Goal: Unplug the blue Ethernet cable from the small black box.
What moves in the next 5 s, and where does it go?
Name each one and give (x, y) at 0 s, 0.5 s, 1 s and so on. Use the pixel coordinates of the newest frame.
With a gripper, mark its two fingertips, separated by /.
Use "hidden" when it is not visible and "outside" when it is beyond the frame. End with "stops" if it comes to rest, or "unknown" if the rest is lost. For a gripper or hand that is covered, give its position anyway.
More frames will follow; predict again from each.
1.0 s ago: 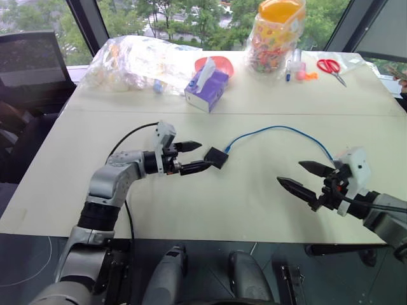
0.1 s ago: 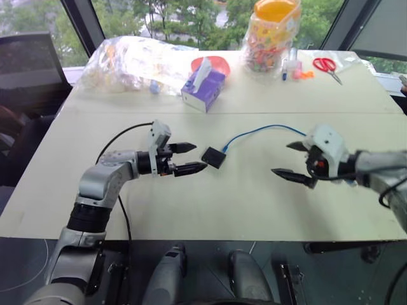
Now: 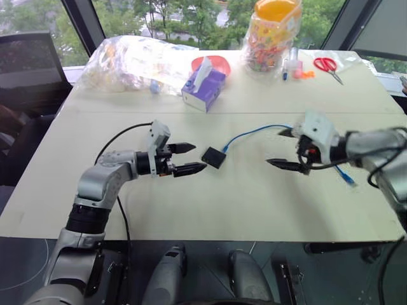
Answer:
small black box: (214, 158) (210, 158) (205, 158) (205, 152) (213, 126) (221, 111) (215, 118) (209, 128) (202, 138) (200, 142) (201, 143)
blue Ethernet cable: (291, 140) hidden hidden hidden (293, 138) (297, 138) (295, 141) (292, 146) (290, 151) (289, 153) (289, 154)
left gripper: (196, 147)/(207, 165) (191, 147)/(203, 165) (185, 148)/(199, 165) (182, 145)/(198, 162) (191, 130)/(207, 145) (209, 115)/(222, 128) (210, 114)/(222, 127) (205, 124)/(214, 136) (200, 133)/(206, 145) (198, 137)/(203, 149) (199, 138)/(203, 149)
right gripper: (277, 133)/(266, 160) (252, 137)/(248, 159) (226, 140)/(231, 158) (216, 142)/(220, 149) (233, 123)/(234, 126) (245, 108)/(244, 113) (240, 112)/(239, 119) (234, 119)/(232, 132) (228, 126)/(225, 144) (221, 137)/(219, 154) (216, 143)/(214, 157)

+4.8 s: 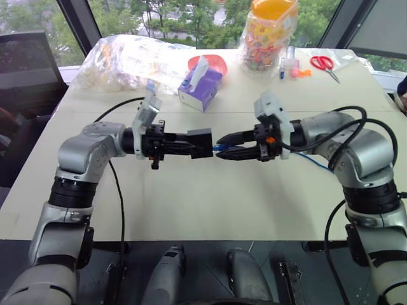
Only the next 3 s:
small black box: (200, 143) (201, 144) (201, 147) (202, 150) (200, 149) (210, 143) (219, 142)
blue Ethernet cable: (289, 154) (289, 154) (290, 155) (291, 156) (310, 156) (337, 153) (347, 151)
left gripper: (198, 138)/(203, 149) (199, 139)/(203, 149) (201, 141)/(204, 153) (202, 144)/(204, 155) (199, 144)/(202, 156) (210, 140)/(214, 150) (219, 139)/(223, 146)
right gripper: (216, 142)/(215, 155) (216, 145)/(213, 159) (216, 149)/(214, 157) (216, 152)/(215, 158) (235, 148)/(234, 153) (258, 135)/(257, 139) (282, 122)/(266, 131)

